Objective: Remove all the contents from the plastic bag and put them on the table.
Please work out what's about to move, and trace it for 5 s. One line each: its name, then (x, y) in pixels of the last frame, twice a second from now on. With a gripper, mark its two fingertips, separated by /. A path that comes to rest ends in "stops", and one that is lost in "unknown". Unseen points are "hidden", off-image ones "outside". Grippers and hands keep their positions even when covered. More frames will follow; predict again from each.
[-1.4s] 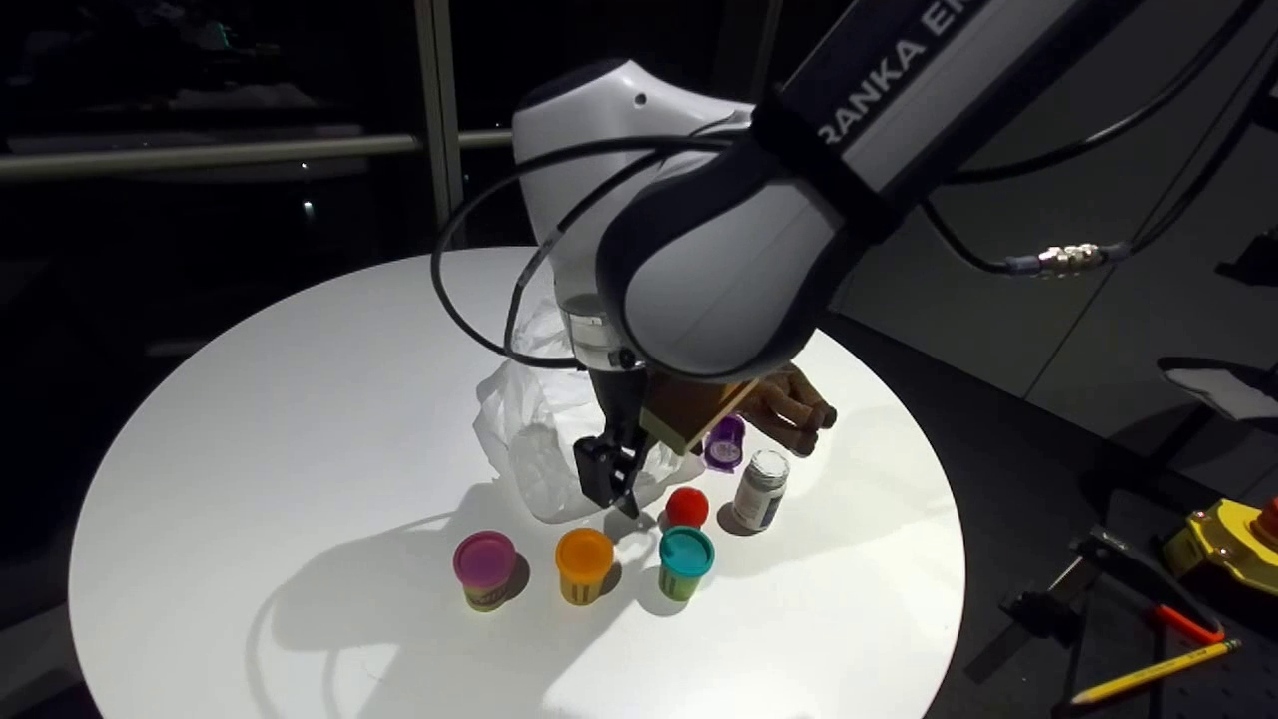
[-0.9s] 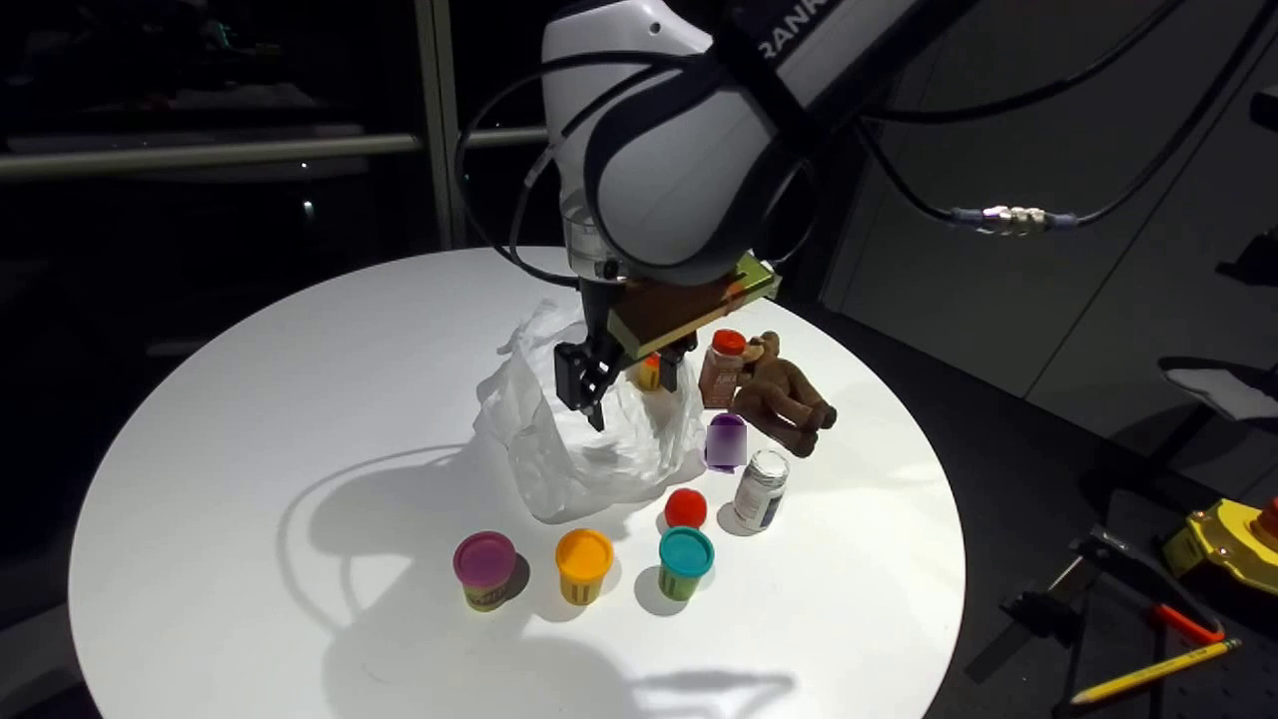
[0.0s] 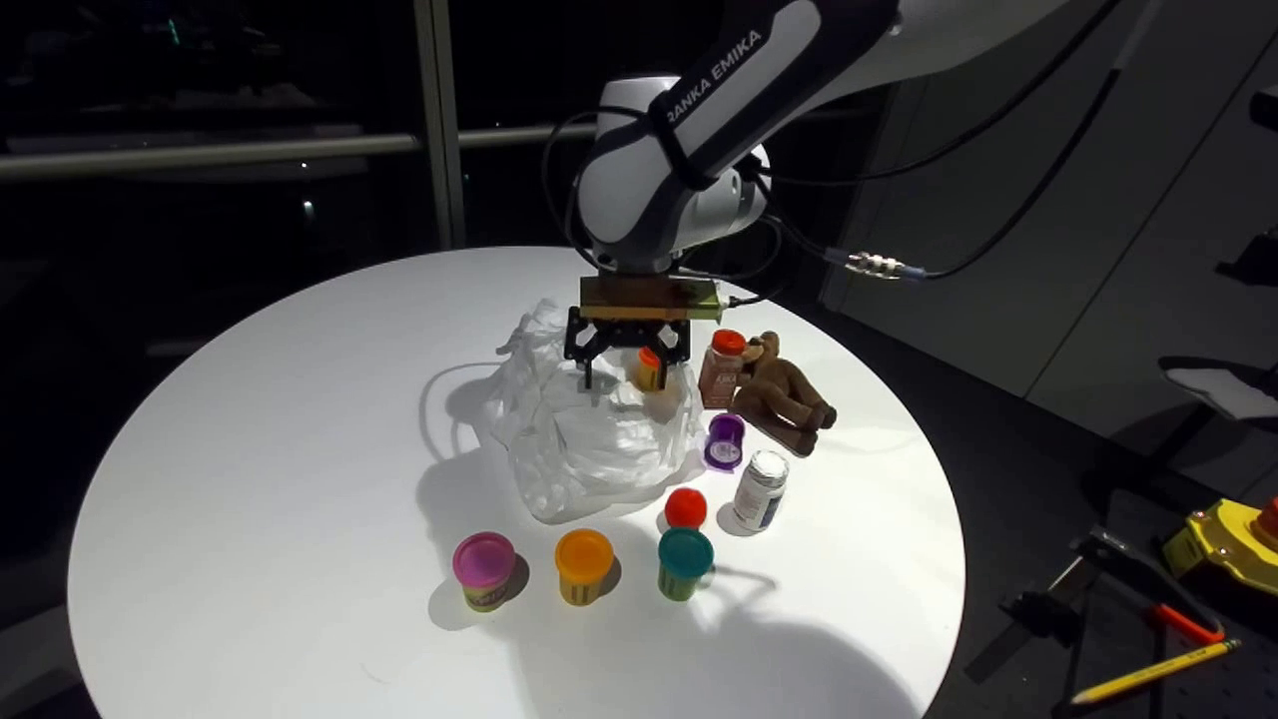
yellow play-dough tub with red-orange lid: (649, 369) (649, 369) (653, 365) (657, 367) (656, 367) (643, 364) (609, 360) (564, 400) (584, 455) (615, 475) hidden
gripper: (659, 386)/(592, 387) (656, 386)/(593, 382) (668, 366)/(606, 361) (686, 371)/(626, 371) (681, 361)/(630, 360) (672, 363)/(639, 363) (632, 353)/(597, 352) (580, 386)/(535, 392) (612, 435)/(562, 456) (685, 487)/(631, 525) (671, 572)/(616, 616)

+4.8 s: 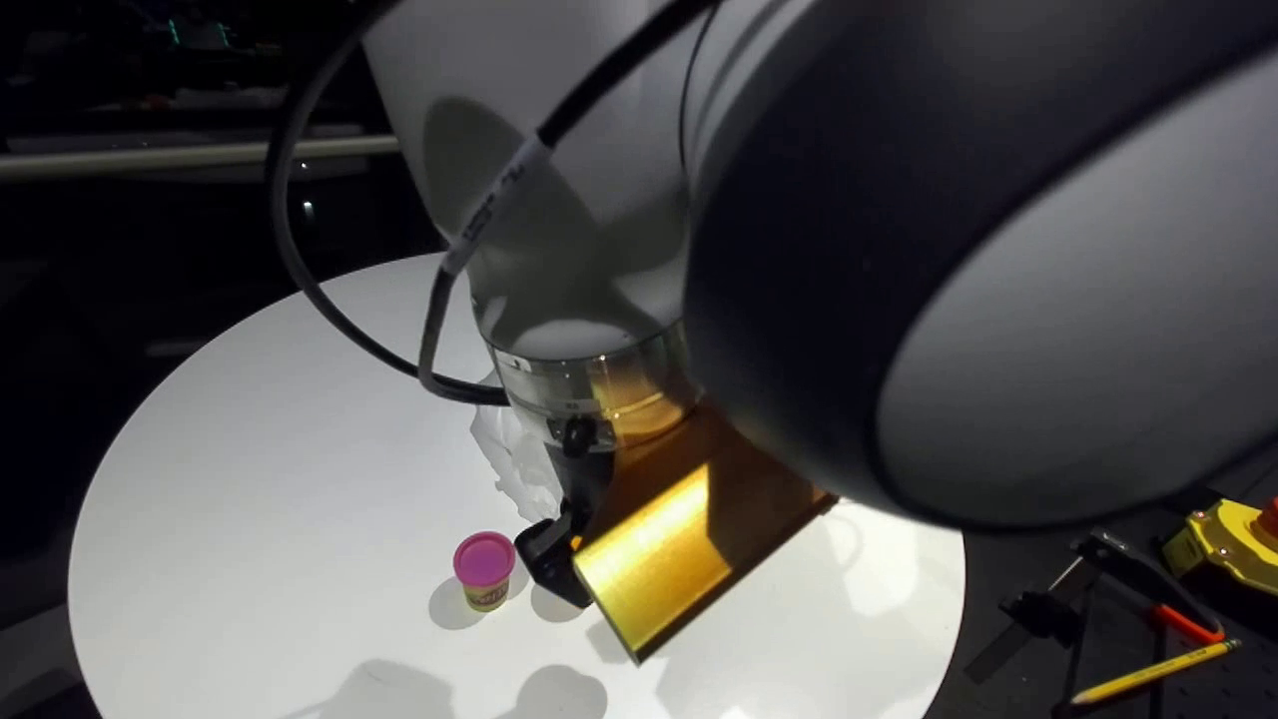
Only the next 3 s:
gripper: (680, 547)/(625, 590) (664, 606)/(612, 649) (654, 634)/(605, 677) (649, 568)/(555, 642) (690, 414)/(617, 475) (746, 278)/(712, 331) (785, 156)/(744, 180)

